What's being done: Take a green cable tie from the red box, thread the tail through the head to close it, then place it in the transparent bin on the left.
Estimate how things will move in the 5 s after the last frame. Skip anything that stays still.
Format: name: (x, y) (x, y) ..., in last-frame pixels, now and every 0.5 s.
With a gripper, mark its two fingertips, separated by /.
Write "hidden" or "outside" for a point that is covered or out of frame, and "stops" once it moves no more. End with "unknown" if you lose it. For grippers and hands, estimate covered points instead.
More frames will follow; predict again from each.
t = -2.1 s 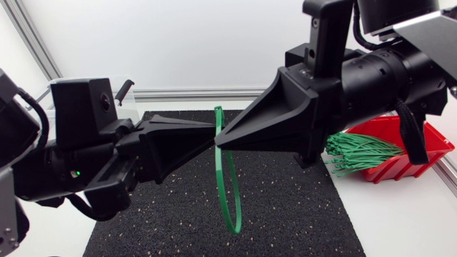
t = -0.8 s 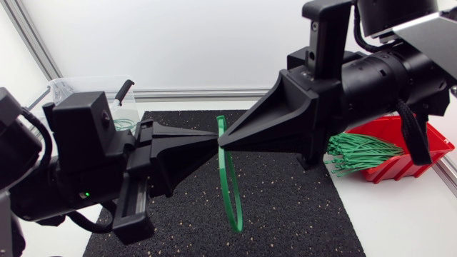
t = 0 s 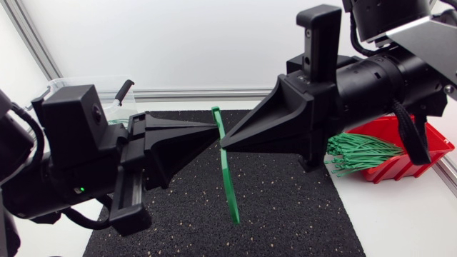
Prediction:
green cable tie: (226, 166) (229, 168) (233, 169) (233, 168) (234, 166) (239, 163) (236, 165) (231, 167) stops
robot's left gripper: (223, 132)/(223, 132) (230, 136)/(230, 136) (233, 146)/(233, 146) (234, 141)/(234, 141) (232, 143)/(232, 143) (229, 137)/(229, 137) (231, 144)/(231, 144) (224, 140)/(224, 140) stops
robot's right gripper: (218, 146)/(218, 146) (221, 150)/(221, 150) (221, 138)/(221, 138) (221, 126)/(221, 126) (221, 125)/(221, 126) (232, 101)/(239, 121) (232, 93)/(240, 116) (212, 106)/(220, 125) (211, 105)/(219, 124) (209, 111)/(215, 124) (209, 114)/(215, 126)

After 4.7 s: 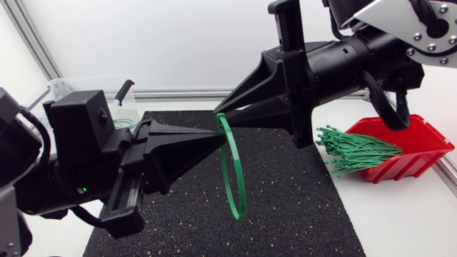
green cable tie: (231, 166) (234, 169) (235, 170) (226, 173) (225, 175) (219, 172) (177, 148) (99, 89) (74, 59) (84, 89) (95, 120)
robot's left gripper: (226, 139)/(226, 139) (228, 141)/(228, 141) (229, 142)/(229, 142) (229, 151)/(229, 151) (228, 161)/(228, 161) (224, 155)/(225, 155) (182, 155)/(183, 155) (87, 82)/(87, 82) (62, 54)/(62, 54) (83, 105)/(103, 104) (64, 84)/(97, 83)
robot's right gripper: (210, 113)/(215, 125) (210, 114)/(214, 124) (211, 117)/(213, 120) (216, 125)/(216, 125) (215, 140)/(215, 140) (214, 129)/(223, 144) (248, 157)/(282, 168) (289, 145)/(326, 142) (309, 151)/(348, 146) (313, 161)/(352, 156) (334, 139)/(373, 137)

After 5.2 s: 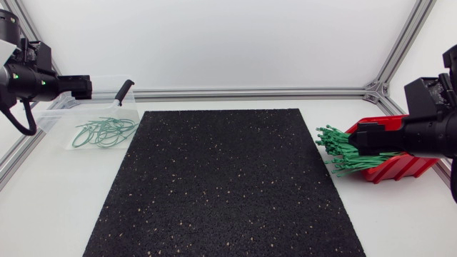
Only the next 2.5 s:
robot's left gripper: (59, 94)/(94, 93) (55, 121)/(93, 120) (52, 135)/(91, 134) (53, 149)/(92, 147) (49, 150)/(90, 150) (54, 160)/(94, 161)
robot's right gripper: (344, 140)/(385, 139) (373, 140)/(417, 141) (371, 146)/(415, 147) (360, 154)/(402, 153) stops

